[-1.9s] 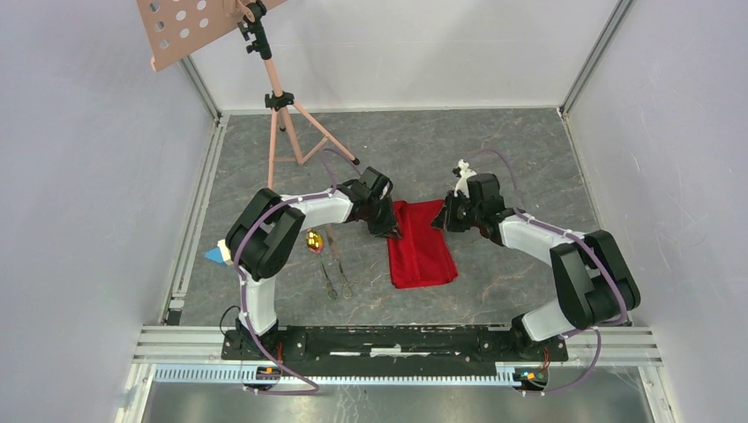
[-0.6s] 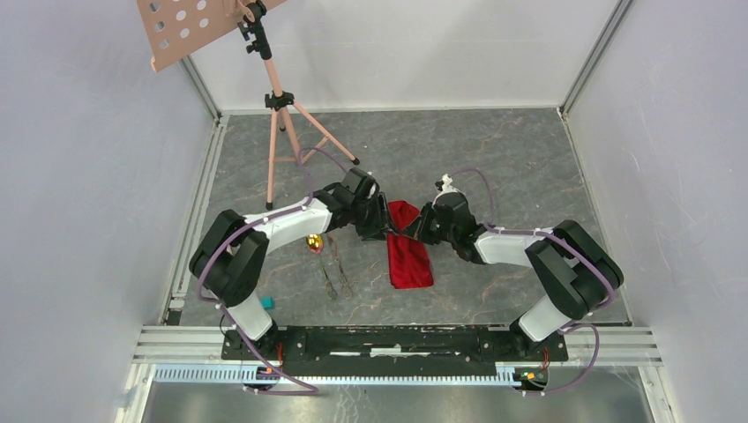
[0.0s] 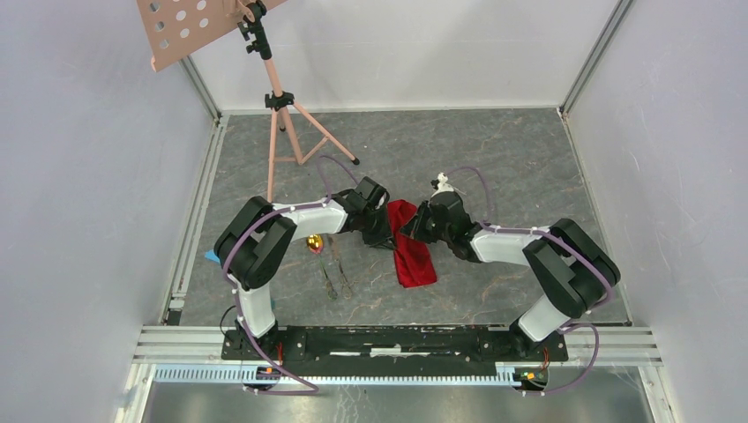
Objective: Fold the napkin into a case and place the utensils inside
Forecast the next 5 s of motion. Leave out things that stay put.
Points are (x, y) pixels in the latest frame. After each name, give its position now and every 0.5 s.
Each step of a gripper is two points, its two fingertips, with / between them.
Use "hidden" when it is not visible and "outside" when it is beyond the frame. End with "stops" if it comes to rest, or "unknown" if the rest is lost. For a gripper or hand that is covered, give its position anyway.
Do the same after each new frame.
robot's left gripper: (396, 247)/(396, 247) (391, 247)/(402, 244) (388, 253)/(404, 251) (398, 250)/(399, 250) (408, 252)/(409, 252) (412, 254)/(412, 254) (412, 255)/(412, 255) (405, 258)/(418, 253) (384, 230)/(404, 229) (395, 211)/(401, 211) (395, 206)/(402, 208)
robot's right gripper: (401, 230)/(401, 230) (400, 235)/(400, 235) (395, 228)/(395, 228) (392, 229)/(401, 230) (407, 223)/(427, 220) (410, 220)/(423, 220) (414, 217)/(417, 217) (415, 217)/(415, 217) stops

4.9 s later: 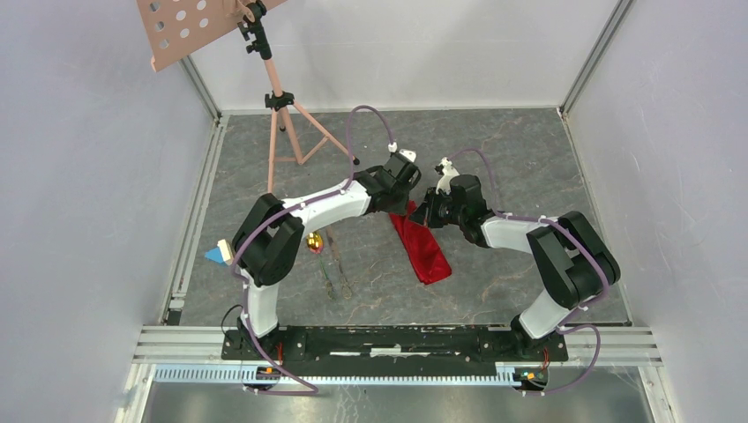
robot's right gripper: (410, 217)/(410, 217) (408, 216)/(408, 216) (408, 218)/(408, 218) (401, 222)/(403, 222) (401, 215)/(407, 214) (403, 218)/(403, 218) (398, 217)/(400, 217) (404, 215)/(408, 215) (392, 212)/(393, 212) (401, 217)/(404, 216) (385, 217)/(385, 217)

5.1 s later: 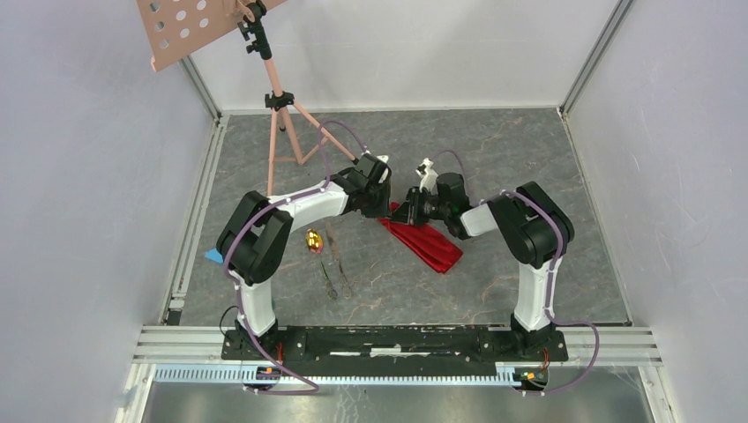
robot's left gripper: (390, 216)/(390, 216) (378, 218)/(390, 217) (386, 230)/(389, 230) (376, 229)/(380, 228) (375, 226)/(378, 226) (375, 229)/(378, 228) (385, 220)/(388, 220) (383, 220)/(385, 220) stops

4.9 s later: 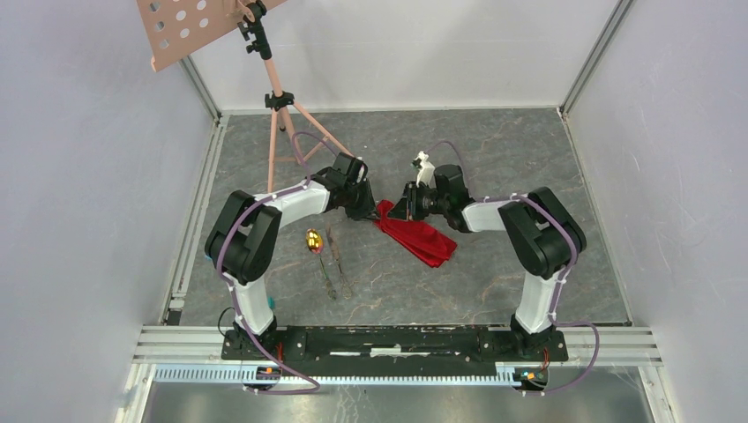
red napkin: (416, 235) (414, 234) (413, 235) (411, 235) (408, 237) (398, 245) (382, 258) (380, 268) (383, 266) stops
robot's left gripper: (378, 218)/(380, 217) (380, 213)/(383, 212) (383, 214)/(384, 213) (383, 214)/(385, 213) (382, 214)/(384, 213) (377, 208)/(385, 205) (354, 195)/(363, 192) (351, 201)/(361, 198) (362, 216)/(371, 213) (369, 227)/(375, 224) (369, 227)/(376, 224)
robot's right gripper: (388, 215)/(390, 214) (408, 229)/(411, 227) (406, 241)/(411, 238) (400, 245)/(414, 230) (398, 244)/(405, 234) (401, 238)/(401, 238) (374, 258)/(374, 258) (381, 262)/(381, 262) (391, 247)/(398, 247) (394, 274)/(396, 273) (409, 283)/(410, 282)

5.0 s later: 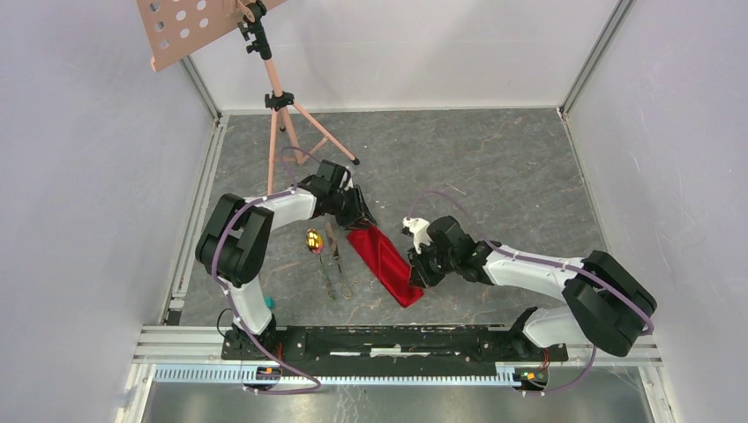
red napkin: (386, 265) (386, 263) (386, 265) (406, 246) (427, 227) (444, 210) (445, 208) stops
robot's left gripper: (368, 227)/(376, 223) (357, 211)/(370, 206) (317, 211)/(333, 206) (310, 213)/(327, 207) (331, 214)/(347, 209) (403, 223)/(411, 220) (432, 212)/(433, 211) (419, 220)/(420, 219) (406, 213)/(418, 208) (317, 241)/(336, 233) (302, 247)/(324, 239)
robot's right gripper: (409, 282)/(410, 281) (377, 298)/(384, 287) (354, 272)/(361, 267) (415, 189)/(429, 189) (401, 200)/(414, 197) (448, 184)/(455, 186) (473, 177)/(475, 180) (477, 194)/(480, 198) (468, 184)/(478, 187) (382, 240)/(395, 232) (385, 252)/(398, 242)

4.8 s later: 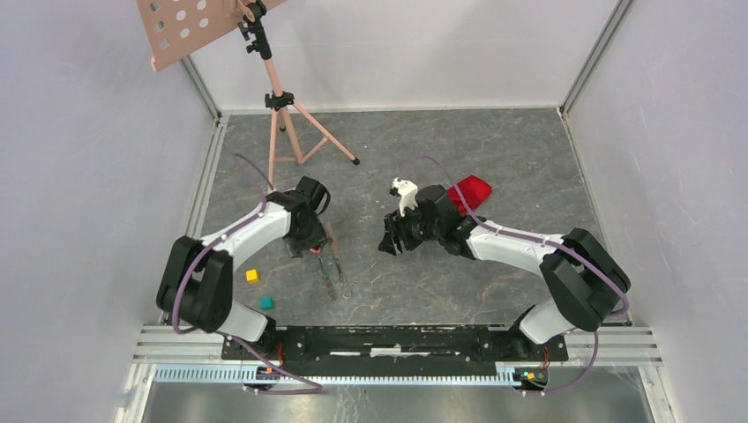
gold iridescent spoon: (321, 262) (321, 262) (320, 264) (326, 260) (334, 251) (365, 241) (379, 257) (380, 264) (377, 253) (410, 215) (418, 205)
robot's left gripper: (302, 254)/(319, 246) (301, 243)/(325, 236) (305, 243)/(318, 238) (305, 240)/(319, 235) (317, 231)/(330, 224) (327, 222)/(350, 212) (347, 241)/(360, 255) (354, 250)/(359, 256) (351, 242)/(351, 242) (377, 220)/(377, 220) (391, 214)/(391, 214)
robot's right gripper: (380, 247)/(392, 238) (389, 254)/(401, 243) (391, 256)/(403, 245) (372, 268)/(382, 256) (342, 281)/(348, 275) (375, 266)/(375, 266) (400, 286)/(400, 286) (402, 290)/(402, 290) (406, 280)/(410, 268) (472, 207)/(484, 212) (478, 202)/(488, 209)

